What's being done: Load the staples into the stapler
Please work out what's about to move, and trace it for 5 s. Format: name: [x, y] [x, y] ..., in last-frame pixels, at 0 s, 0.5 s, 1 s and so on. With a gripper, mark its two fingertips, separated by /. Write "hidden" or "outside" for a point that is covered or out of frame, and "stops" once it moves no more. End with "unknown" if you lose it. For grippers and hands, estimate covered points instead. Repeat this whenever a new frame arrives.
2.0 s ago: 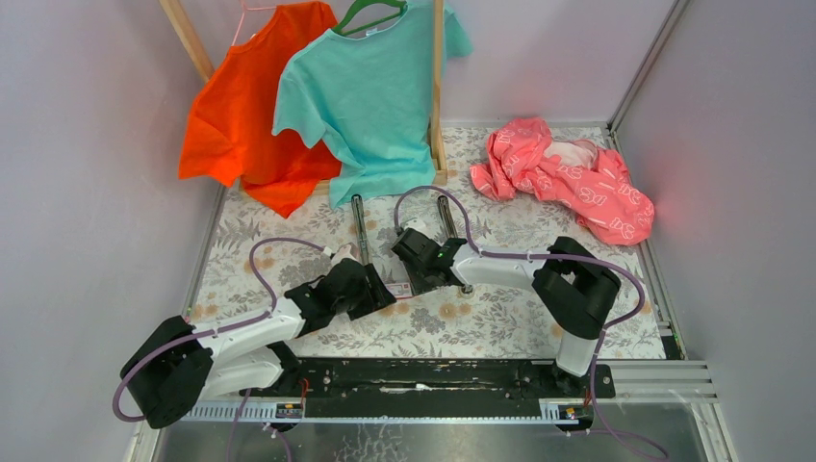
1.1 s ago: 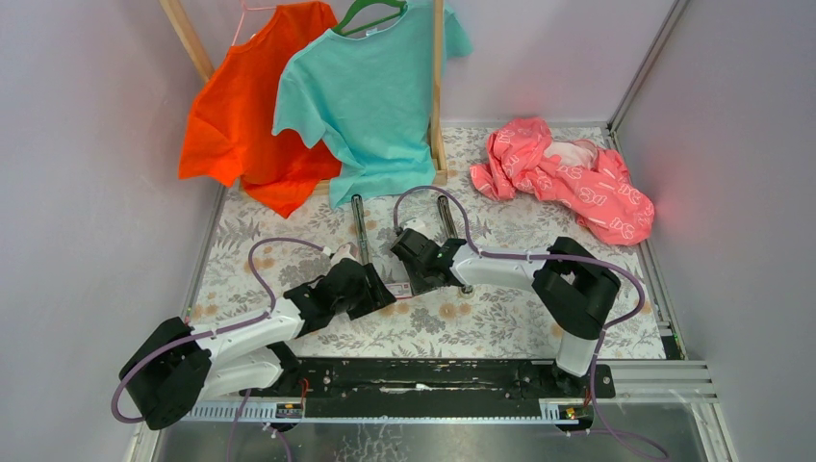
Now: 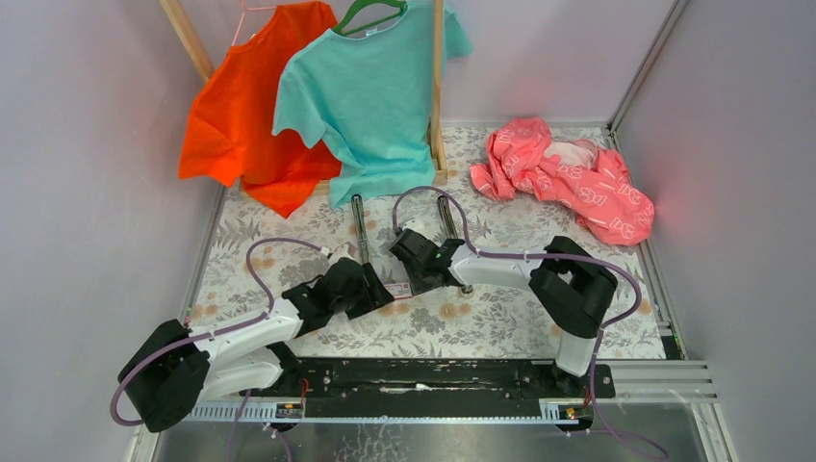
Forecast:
black and silver stapler: [363, 243] [363, 243] [363, 243] [363, 243] [373, 248] [380, 251] stops
robot's left gripper: [373, 305]/[392, 297] [355, 291]/[373, 281] [350, 285]/[366, 275] [356, 280]/[371, 271] [376, 285]/[387, 278] [385, 291]/[399, 280] [367, 294]/[384, 278] [343, 298]/[366, 278] stops
robot's right gripper: [418, 283]/[422, 281] [413, 275]/[417, 273] [402, 261]/[406, 259] [412, 264]/[416, 263] [418, 263]/[422, 262] [417, 263]/[422, 262] [402, 257]/[407, 256] [389, 263]/[394, 262] stops

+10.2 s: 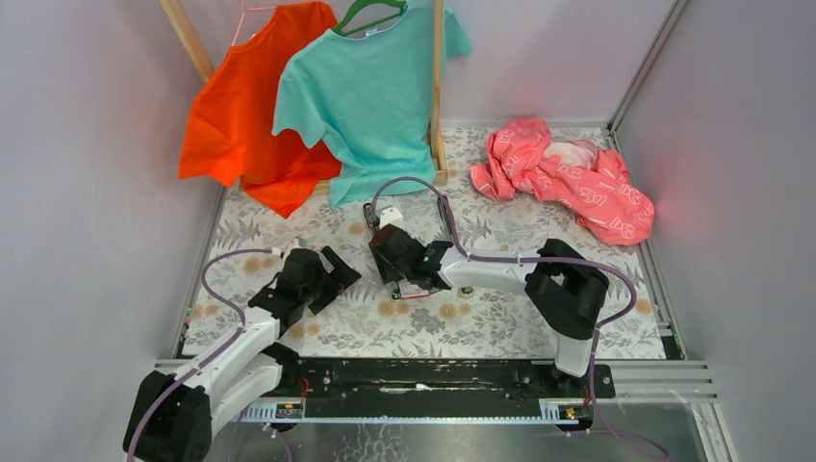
black and silver stapler: [381, 251] [374, 256] [363, 264] [353, 271] [350, 273] [349, 270] [354, 267] [361, 271] [370, 279] stops
robot's left gripper: [334, 294]/[358, 274] [325, 286]/[346, 263] [312, 282]/[328, 256] [325, 277]/[337, 253] [337, 263]/[342, 248] [328, 255]/[332, 250] [337, 252]/[342, 248] [347, 260]/[353, 257] [349, 276]/[359, 271] [348, 280]/[359, 271] [342, 285]/[359, 269]
robot's right gripper: [383, 269]/[397, 262] [387, 278]/[396, 274] [378, 289]/[382, 286] [370, 293]/[374, 289] [368, 298]/[372, 294] [368, 296]/[372, 292] [369, 290]/[373, 286] [368, 285]/[372, 281] [369, 284]/[373, 280] [372, 290]/[379, 283] [377, 294]/[391, 279]

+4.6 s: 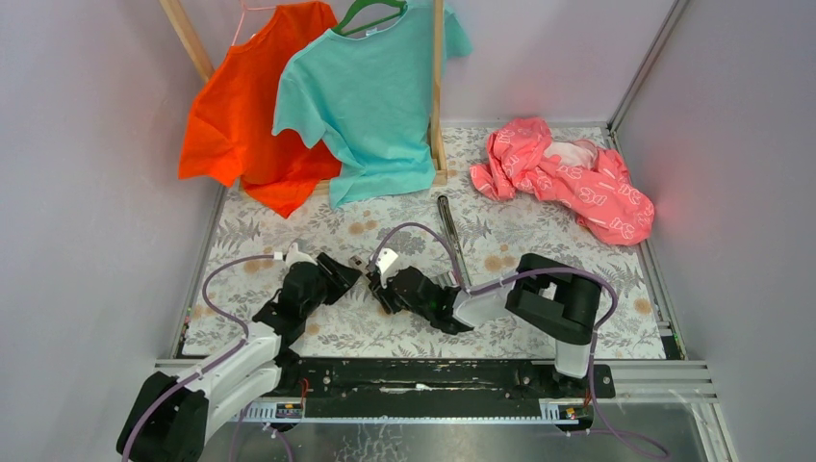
black and silver stapler: [371, 281] [369, 279] [367, 277] [363, 275] [360, 272] [352, 268] stops
black and silver stapler: [454, 244] [454, 244] [454, 244] [454, 244] [454, 244] [454, 244] [454, 244] [454, 244] [451, 245] [443, 247] [426, 252]
robot's left gripper: [348, 280]/[359, 270] [339, 284]/[359, 266] [329, 287]/[353, 269] [328, 288]/[353, 269] [325, 291]/[350, 272] [313, 290]/[339, 270] [321, 277]/[347, 258] [347, 273]/[372, 258] [363, 268]/[387, 254] [378, 258]/[401, 242] [391, 251]/[411, 232]
robot's right gripper: [373, 293]/[381, 284] [376, 292]/[391, 277] [374, 289]/[387, 276] [376, 289]/[384, 282] [365, 286]/[373, 279] [353, 279]/[365, 268] [390, 274]/[410, 260] [453, 256]/[474, 249] [458, 264]/[472, 260] [450, 266]/[455, 264] [436, 267]/[440, 265]

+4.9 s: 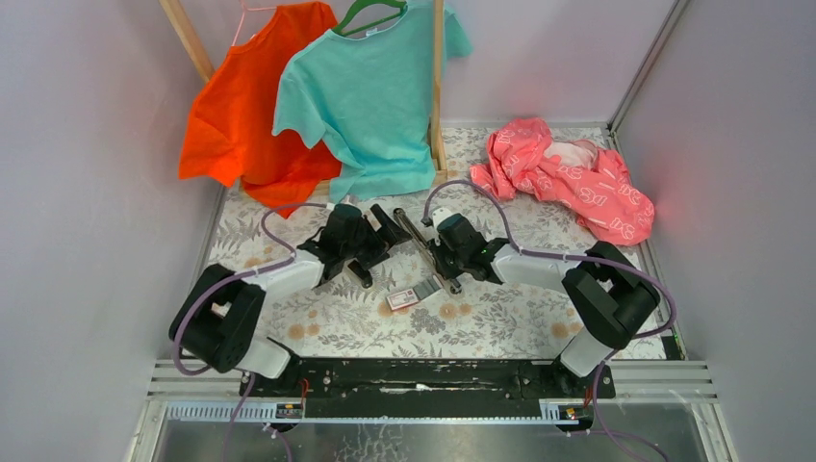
black and silver stapler: [427, 251] [421, 254] [417, 253] [417, 246] [414, 244] [414, 245] [414, 249] [411, 252] [409, 251] stops
robot's left gripper: [389, 253]/[409, 234] [400, 250]/[412, 236] [393, 239]/[404, 229] [399, 230]/[410, 224] [388, 228]/[401, 225] [391, 236]/[407, 234] [384, 243]/[404, 240] [373, 243]/[399, 236] [348, 251]/[376, 238] [342, 267]/[372, 254] [343, 273]/[373, 260]
robot's right gripper: [438, 268]/[442, 266] [427, 267]/[431, 264] [424, 265]/[428, 262] [423, 262]/[426, 259] [411, 257]/[414, 254] [408, 254]/[411, 251] [409, 257]/[416, 250] [415, 261]/[431, 248] [415, 253]/[431, 238] [420, 258]/[427, 252] [418, 261]/[424, 254]

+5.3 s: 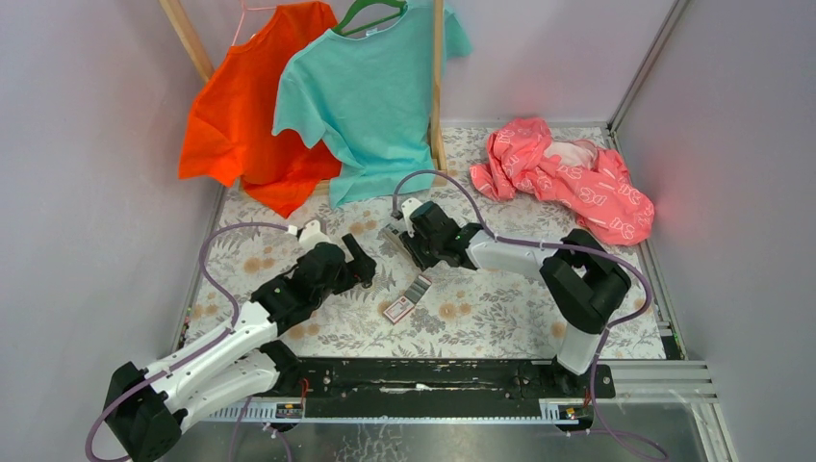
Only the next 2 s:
black and silver stapler: [404, 248] [440, 251] [464, 253] stops
robot's left gripper: [343, 275]/[373, 262] [330, 273]/[361, 259] [308, 266]/[340, 249] [267, 263]/[296, 247] [268, 269]/[299, 253]
robot's right gripper: [416, 260]/[424, 253] [458, 264]/[467, 260] [464, 257]/[500, 249] [535, 234]/[575, 238] [534, 240]/[574, 244]

